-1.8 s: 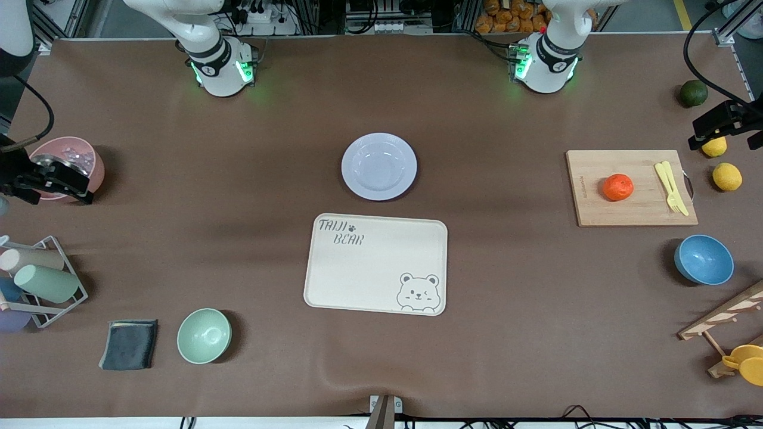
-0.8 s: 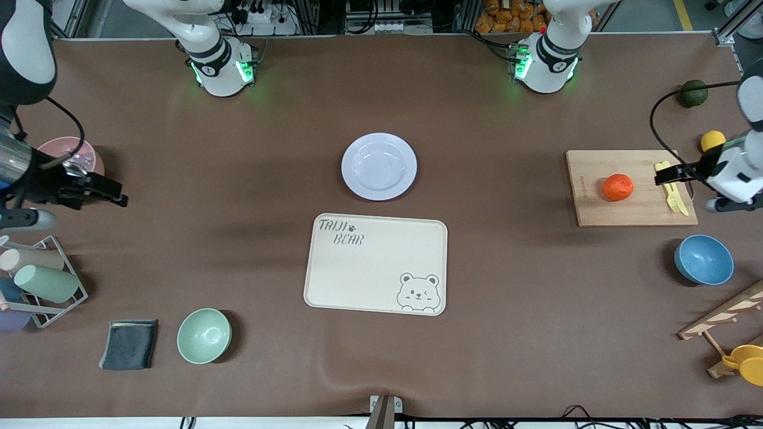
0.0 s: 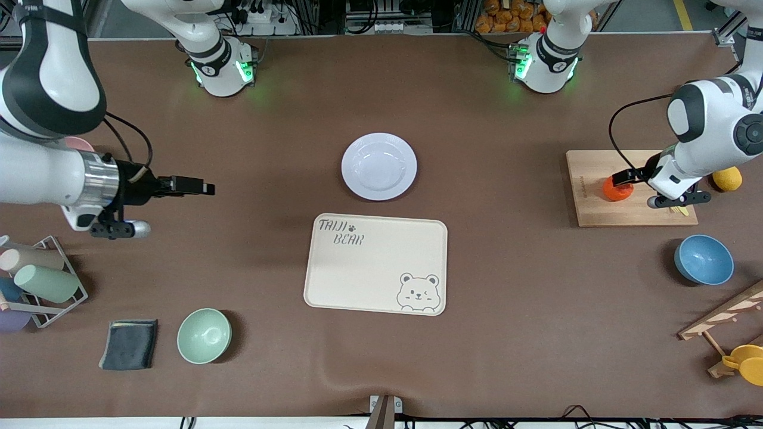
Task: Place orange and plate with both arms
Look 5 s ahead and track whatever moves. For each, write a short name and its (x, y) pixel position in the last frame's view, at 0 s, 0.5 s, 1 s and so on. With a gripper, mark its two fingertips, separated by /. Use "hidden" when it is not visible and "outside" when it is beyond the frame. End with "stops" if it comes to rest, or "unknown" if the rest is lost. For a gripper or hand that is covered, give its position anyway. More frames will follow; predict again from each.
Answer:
orange: (618, 187) (618, 187) (616, 188) (579, 194) (502, 201) hidden hidden (383, 172) stops
robot's left gripper: (616, 183)/(648, 180) (611, 188)/(641, 184) (604, 189)/(630, 186) (582, 201)/(605, 198) (453, 195)/(477, 189) (380, 179)/(401, 170) (373, 174)/(394, 162) (365, 179)/(390, 163) (433, 227)/(463, 208) (553, 252)/(589, 234) (645, 210)/(689, 201)
robot's right gripper: (183, 192)/(212, 190) (228, 196)/(248, 197) (247, 195)/(262, 194) (261, 195)/(273, 190) (263, 196)/(273, 190) (276, 199)/(285, 191) (294, 195)/(304, 187) (298, 196)/(306, 187) (313, 192)/(321, 183) (321, 189)/(329, 181) (338, 184)/(347, 176)

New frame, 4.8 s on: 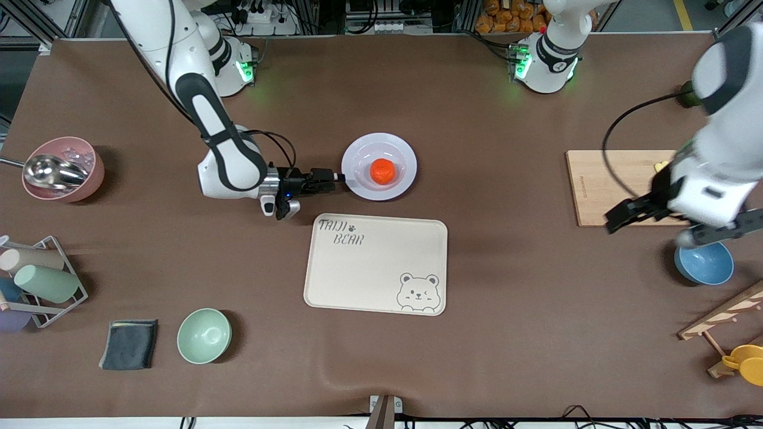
orange: (383, 172) (383, 172) (383, 172) (383, 172) (384, 172) (383, 174) (383, 177) (384, 189) (384, 229) (387, 244) (390, 255)
white plate: (379, 166) (379, 166) (379, 166) (379, 166) (381, 167) (377, 168) (372, 170) (376, 179) (377, 217) (381, 233) (384, 245)
robot's left gripper: (610, 229)/(652, 217) (672, 171)/(721, 164) (672, 156)/(722, 150) (667, 159)/(716, 153) (669, 159)/(718, 153) (669, 160)/(717, 154) (667, 164)/(715, 158) (667, 167)/(715, 161) (666, 172)/(713, 166) (664, 175)/(711, 169) (662, 177)/(709, 171)
robot's right gripper: (335, 185)/(345, 177) (340, 184)/(349, 177) (346, 181)/(354, 175) (347, 182)/(353, 177) (350, 181)/(352, 180) (352, 180)/(352, 179) (341, 182)/(341, 181) (342, 191)/(342, 191) (340, 226)/(340, 225) (343, 241)/(343, 241) (353, 248)/(353, 247)

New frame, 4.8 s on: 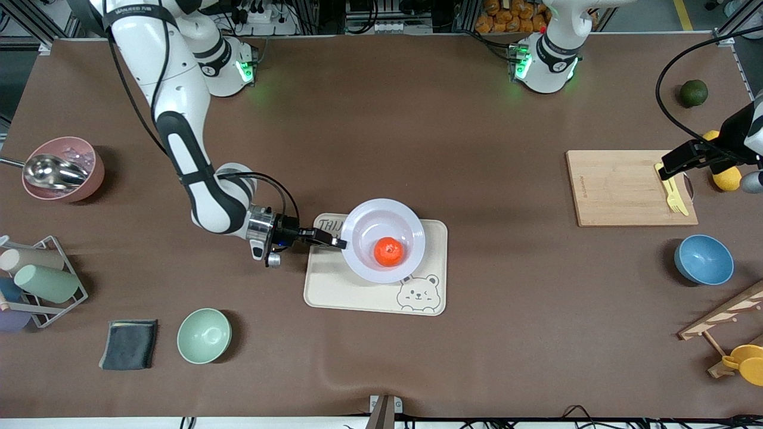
robot's right gripper: (347, 245)/(347, 245) (352, 252)/(352, 252) (348, 255)/(349, 255) (345, 257)/(349, 255) (337, 259)/(341, 257) (327, 259)/(331, 257) (296, 253)/(301, 254) (250, 243)/(262, 249) (165, 244)/(190, 247) (74, 211)/(114, 212) (38, 192)/(86, 193)

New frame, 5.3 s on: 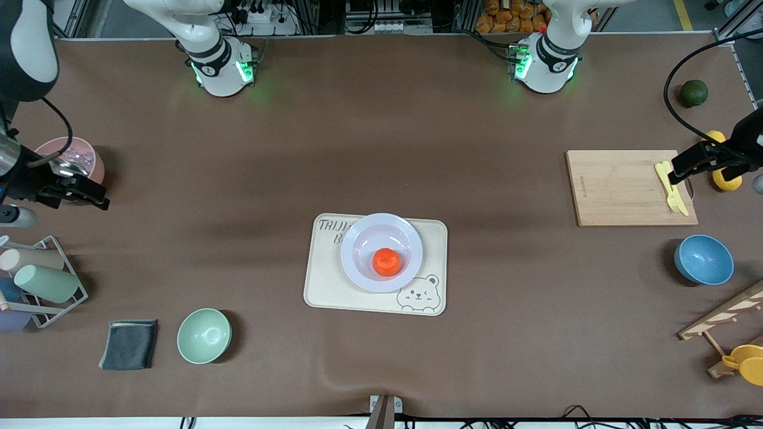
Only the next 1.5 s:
robot's left gripper: (673, 181)/(722, 177) (676, 180)/(726, 176) (684, 175)/(735, 171) (682, 170)/(734, 167)
robot's right gripper: (60, 204)/(105, 205) (54, 197)/(100, 199) (40, 196)/(87, 198) (41, 198)/(89, 199)

